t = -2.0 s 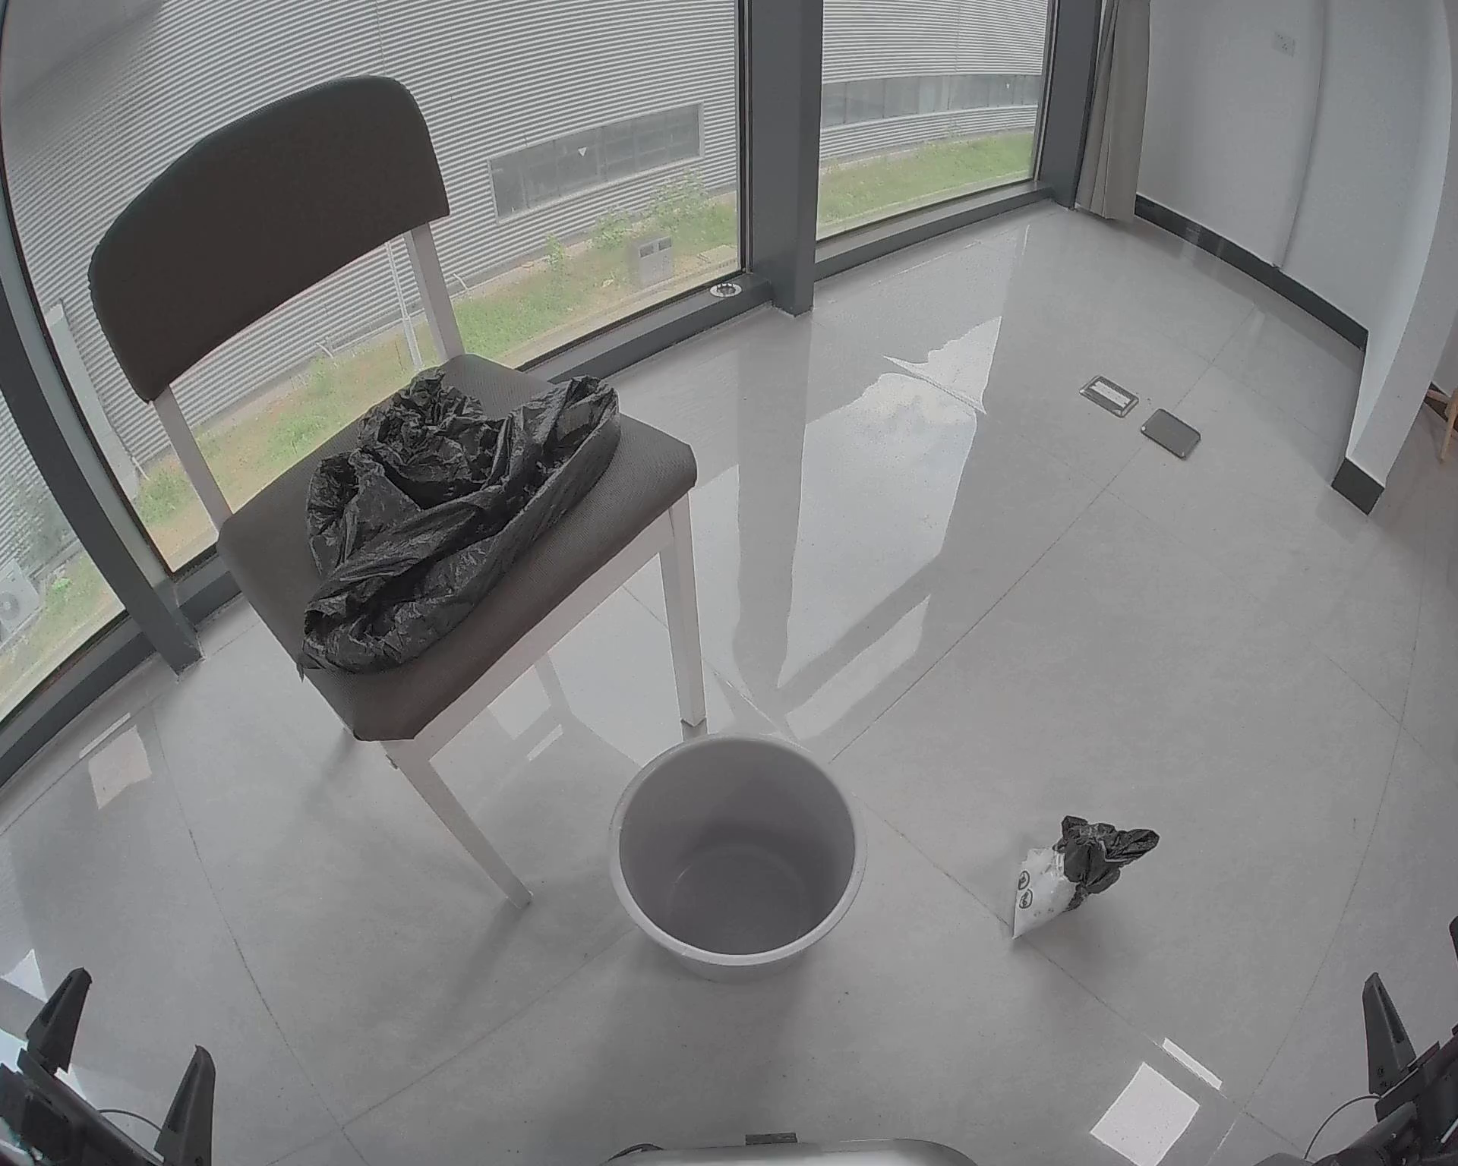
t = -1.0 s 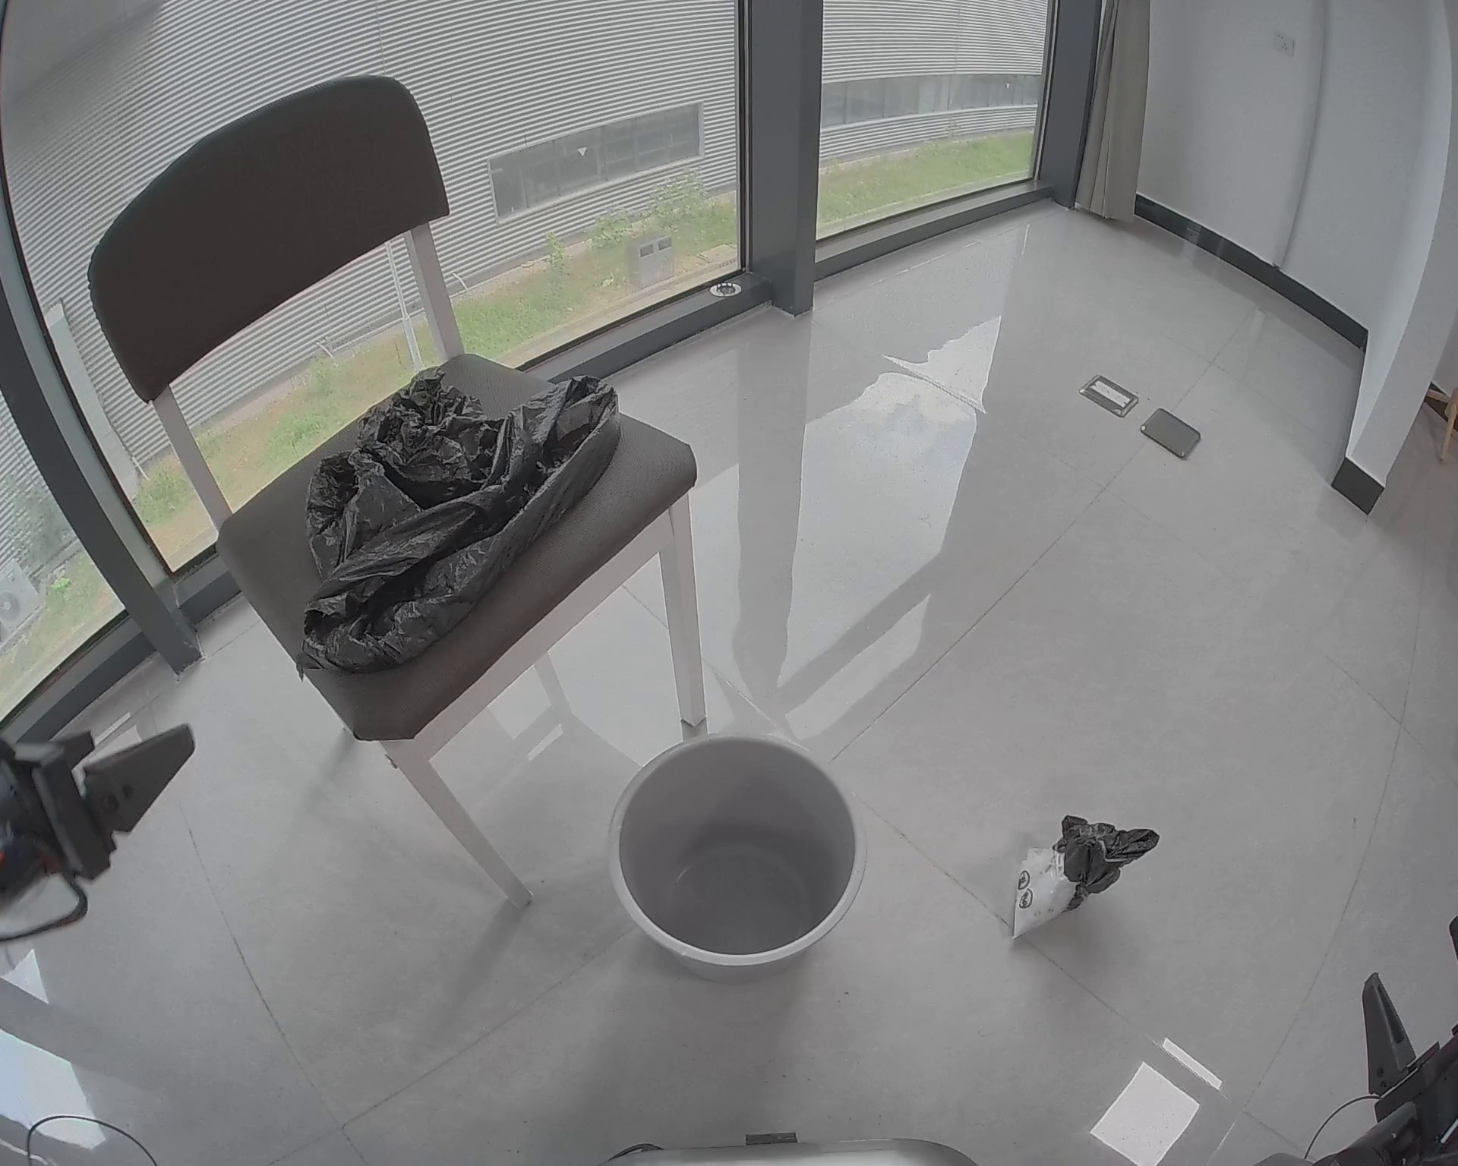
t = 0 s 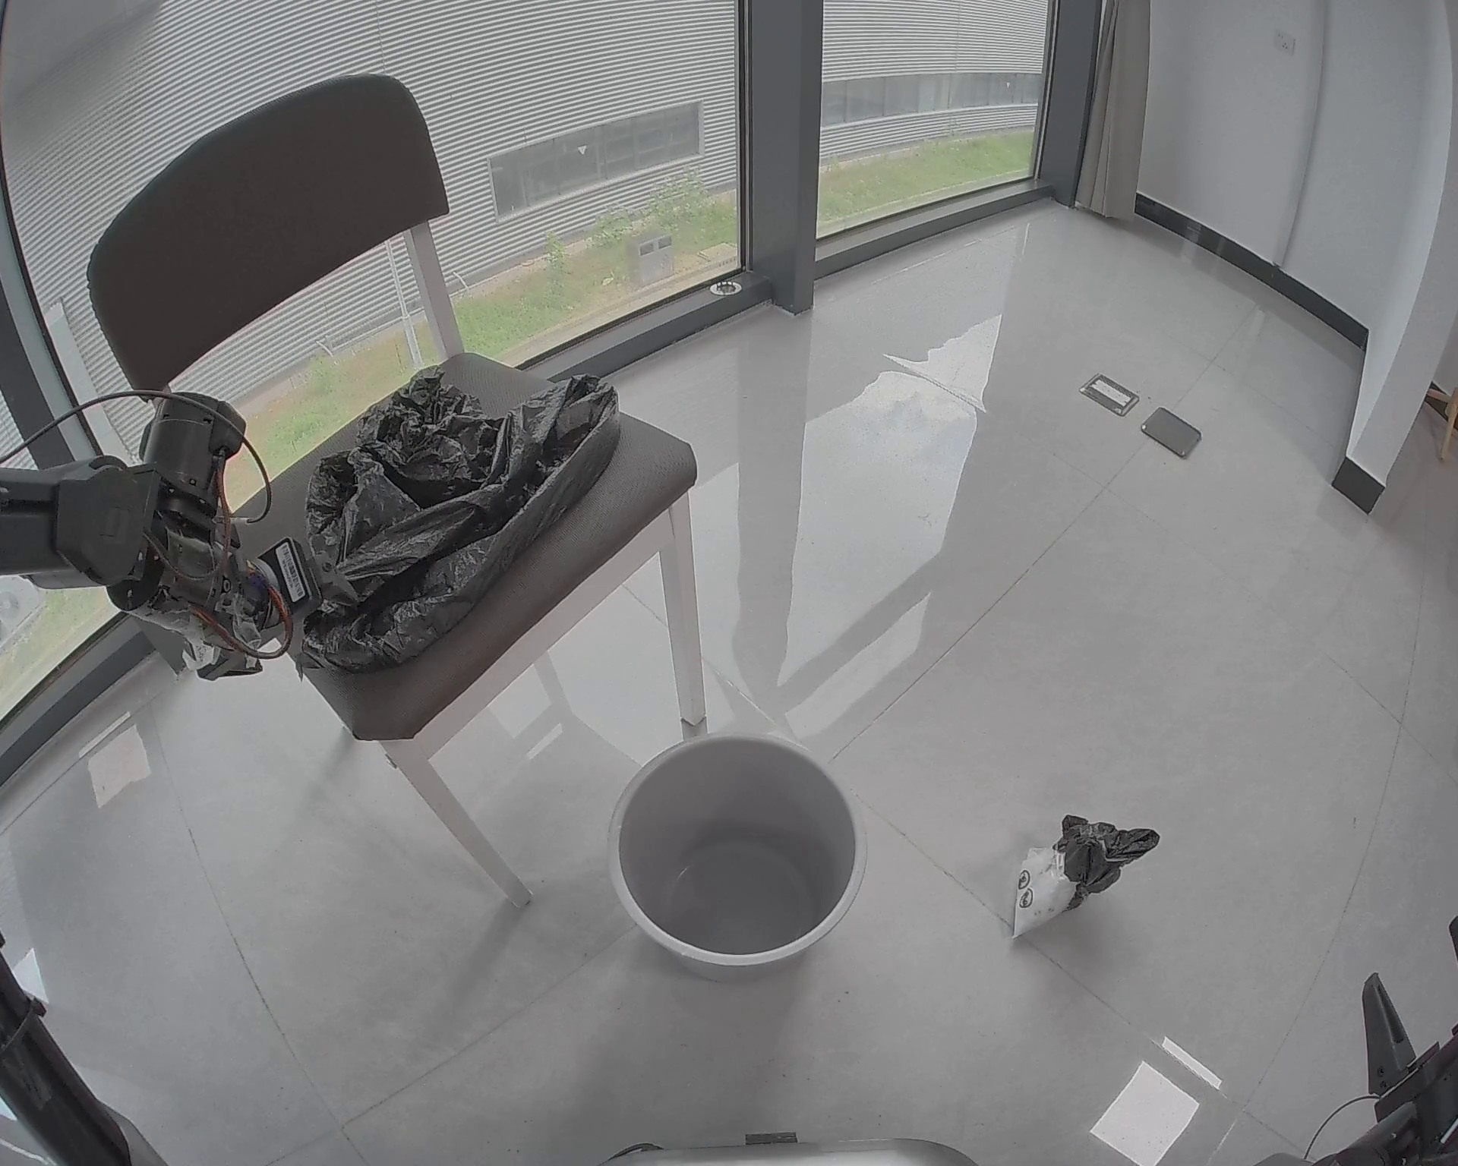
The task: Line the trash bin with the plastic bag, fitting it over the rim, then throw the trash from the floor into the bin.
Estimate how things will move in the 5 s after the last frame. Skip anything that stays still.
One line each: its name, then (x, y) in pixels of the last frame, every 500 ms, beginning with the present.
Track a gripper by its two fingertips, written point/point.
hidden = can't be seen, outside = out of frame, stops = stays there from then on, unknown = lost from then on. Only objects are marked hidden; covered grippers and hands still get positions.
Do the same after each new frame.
black plastic bag: (447, 515) (447, 515) (448, 517) (449, 503) (472, 502) (570, 544) (691, 517) (749, 559) (752, 572) (740, 507) (729, 443)
robot's left gripper: (257, 662)/(350, 603) (295, 664)/(386, 600) (326, 656)/(374, 624) (331, 612)/(337, 608) (357, 505)/(365, 502) (483, 362)/(494, 361) (637, 207)/(651, 205) (722, 300)/(736, 300) (732, 342)/(747, 343) (680, 152)/(694, 148) (650, 143)/(664, 137)
robot's right gripper: (1379, 967)/(1455, 919) (1380, 966)/(1456, 919) (1379, 966)/(1455, 919) (1379, 967)/(1455, 919) (1376, 969)/(1454, 919) (1451, 863)/outside (1271, 819)/(1333, 769) (1065, 771)/(1152, 723) (911, 880)/(1009, 810) (888, 919)/(987, 847) (869, 771)/(977, 722)

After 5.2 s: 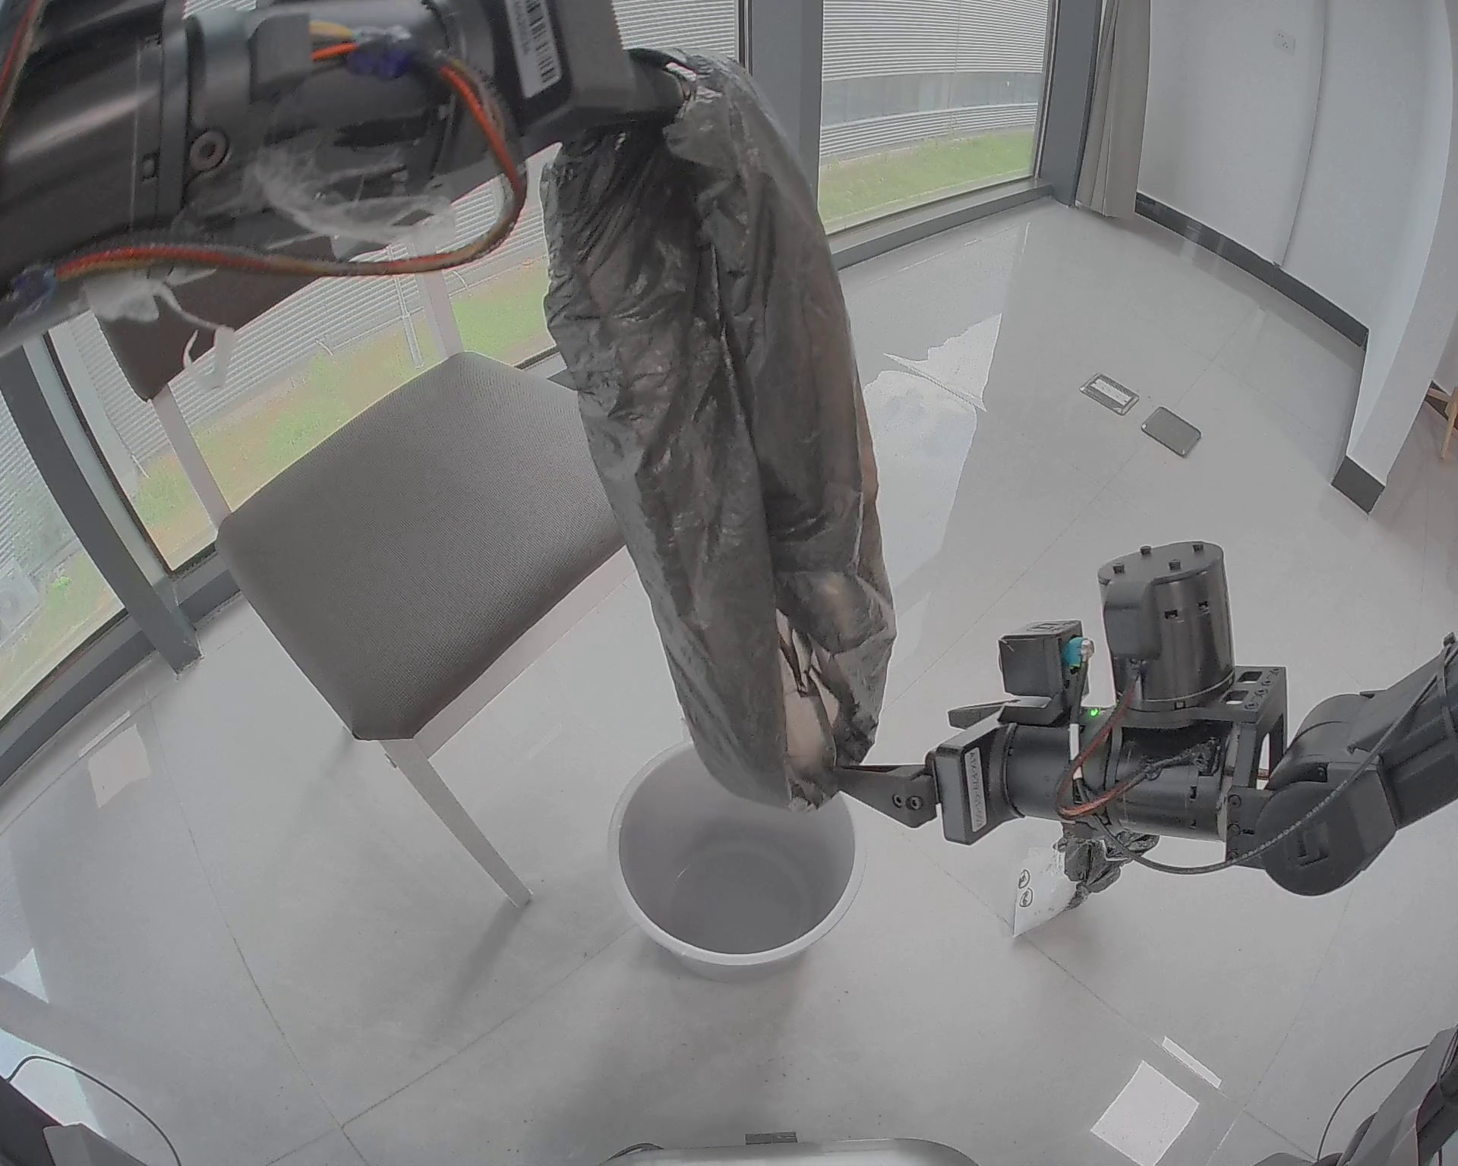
black plastic bag: (724, 417) (709, 412) (694, 407) (704, 397) (744, 478) (779, 652) (806, 847) (791, 870) (773, 880) (770, 853) (757, 848)
robot's left gripper: (641, 89)/(655, 83) (652, 79)/(667, 72) (673, 68)/(687, 61) (695, 68)/(709, 62) (690, 103)/(704, 97) (649, 596)/(662, 598) (617, 718)/(628, 720) (629, 778)/(638, 778) (645, 816)/(653, 817) (644, 775)/(652, 775) (628, 765)/(635, 765)
robot's right gripper: (850, 752)/(959, 706) (796, 678)/(906, 643) (722, 690)/(837, 653) (759, 690)/(779, 683) (801, 744)/(807, 742) (906, 922)/(911, 918) (956, 958)/(960, 954) (911, 938)/(915, 935) (875, 958)/(880, 955) (871, 902)/(875, 900) (874, 869)/(886, 863)

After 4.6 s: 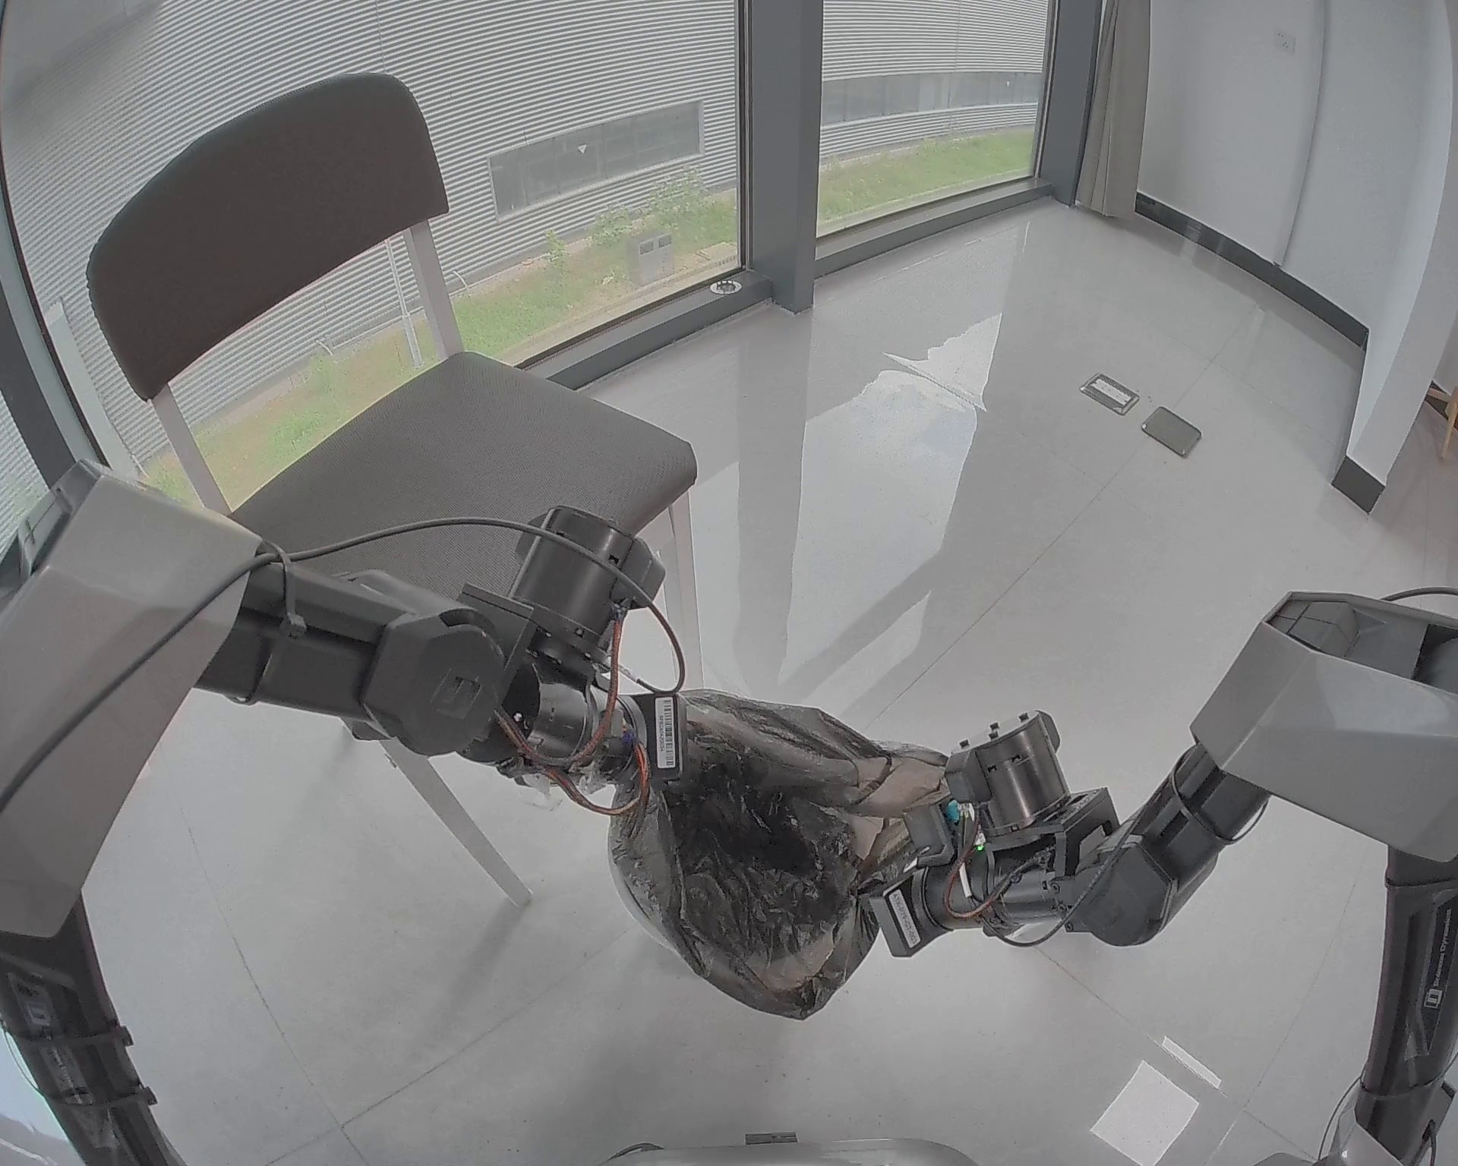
black plastic bag: (770, 843) (754, 849) (730, 845) (723, 843) (727, 854) stops
robot's left gripper: (642, 757)/(649, 757) (627, 765)/(634, 764) (605, 751)/(612, 750) (577, 738)/(584, 737) (509, 738)/(625, 720) (511, 700)/(635, 680) (543, 653)/(681, 631) (545, 640)/(686, 616) (522, 653)/(667, 629) (517, 635)/(665, 608) (538, 644)/(689, 619)
robot's right gripper: (871, 886)/(875, 884) (867, 876)/(904, 857) (857, 864)/(941, 822) (843, 853)/(929, 810) (829, 844)/(915, 800) (782, 820)/(866, 768) (777, 818)/(832, 773) (806, 766)/(810, 764) (827, 690)/(830, 688) (802, 709)/(879, 653) (945, 816)/(1021, 759)

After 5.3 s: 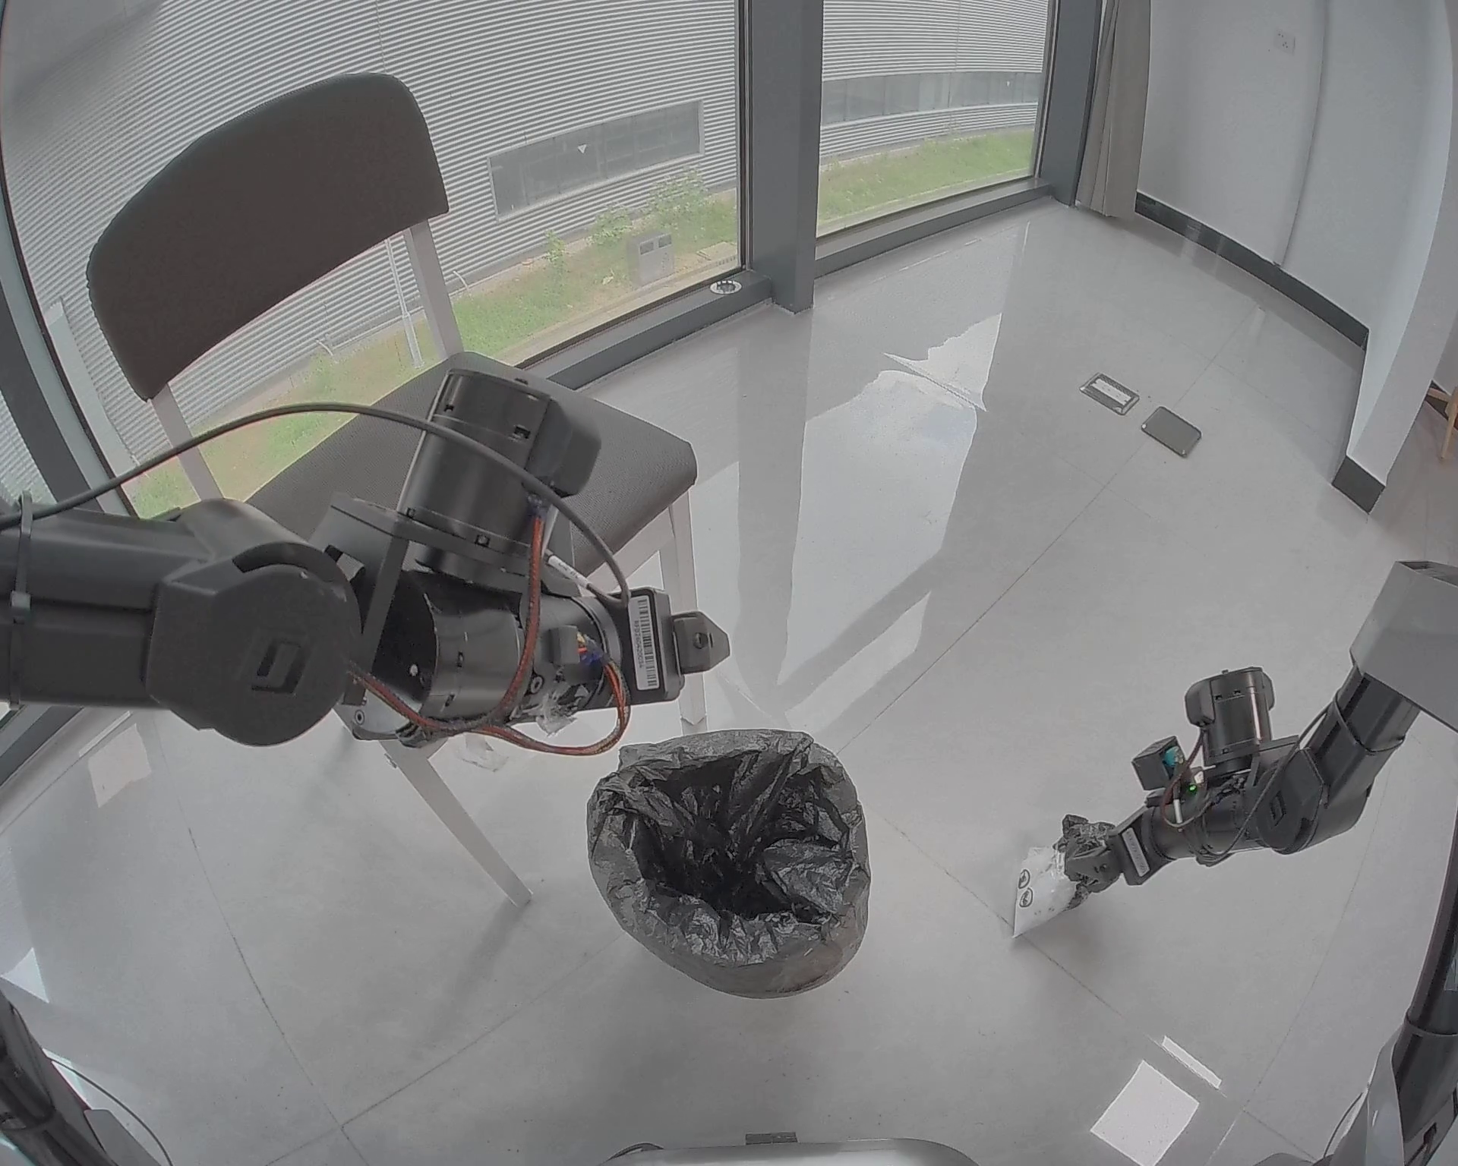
black plastic bag: (729, 861) (729, 861) (729, 861) (729, 861) (731, 829) (731, 813) stops
crumpled black and white wrapper: (1075, 872) (1075, 872) (1075, 872) (1075, 872) (1069, 845) (1066, 831) (1066, 831) (1066, 831) (1065, 831) (1064, 831) (983, 732)
robot's left gripper: (564, 670)/(715, 652) (571, 697)/(722, 682) (574, 699)/(726, 683) (577, 697)/(730, 679) (570, 685)/(721, 662) (553, 681)/(704, 656) (531, 685)/(681, 662) (514, 695)/(662, 676) (505, 694)/(651, 675) stops
robot's right gripper: (1081, 849)/(1154, 800) (1124, 838)/(1193, 799) (1111, 852)/(1179, 815) (1119, 837)/(1187, 801) (1109, 799)/(1178, 766) (1090, 772)/(1159, 746) (1085, 772)/(1152, 748) (1080, 797)/(1146, 773) (1077, 820)/(1143, 796) (1107, 817)/(1110, 816) (1116, 754)/(1119, 752)

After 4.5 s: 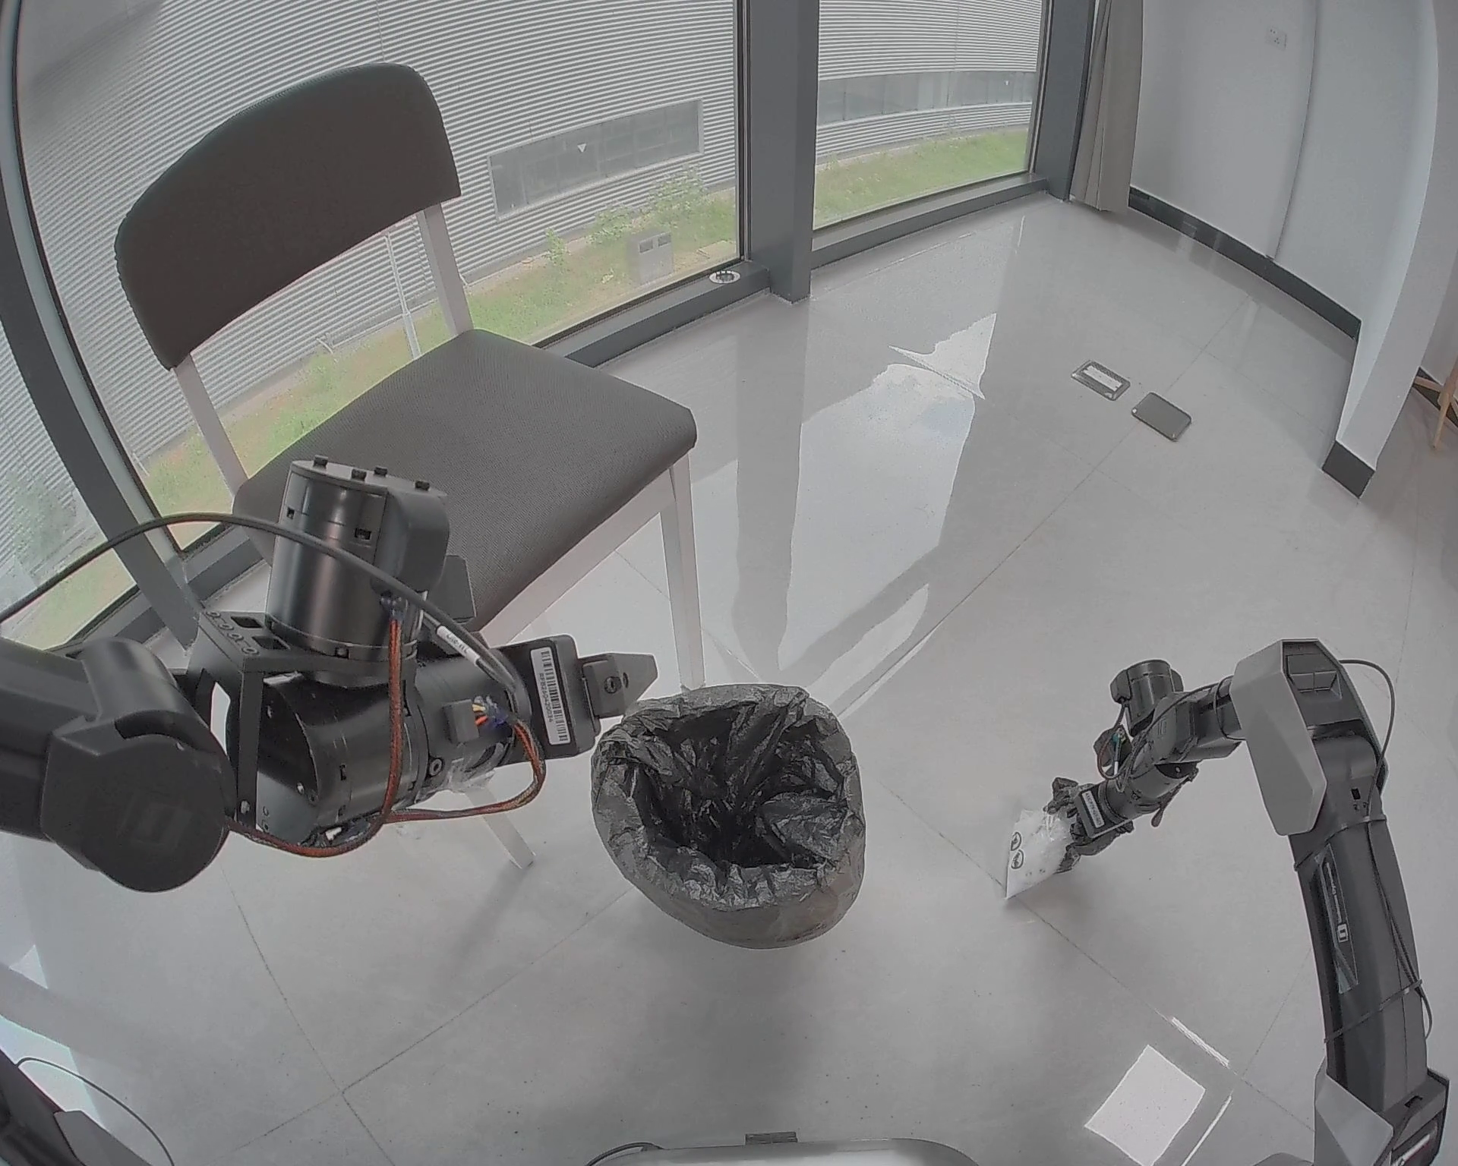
crumpled black and white wrapper: (1064, 831) (983, 732) (894, 645) (788, 723) (749, 789) (758, 804) stops
robot's left gripper: (498, 696)/(643, 676) (498, 697)/(643, 678) (474, 733)/(617, 726) (423, 741)/(558, 732) (381, 705)/(513, 691) (375, 668)/(509, 654) (198, 535)/(325, 511) outside/(21, 632) outside outside outside/(27, 947)
robot's right gripper: (1107, 817)/(1110, 816) (1116, 754)/(1119, 752) (971, 616)/(975, 614) (821, 684)/(825, 681) (777, 743)/(828, 698) (783, 711)/(871, 648) (1029, 501)/(1142, 461) outside outside (1450, 916)/outside (1391, 956)/outside

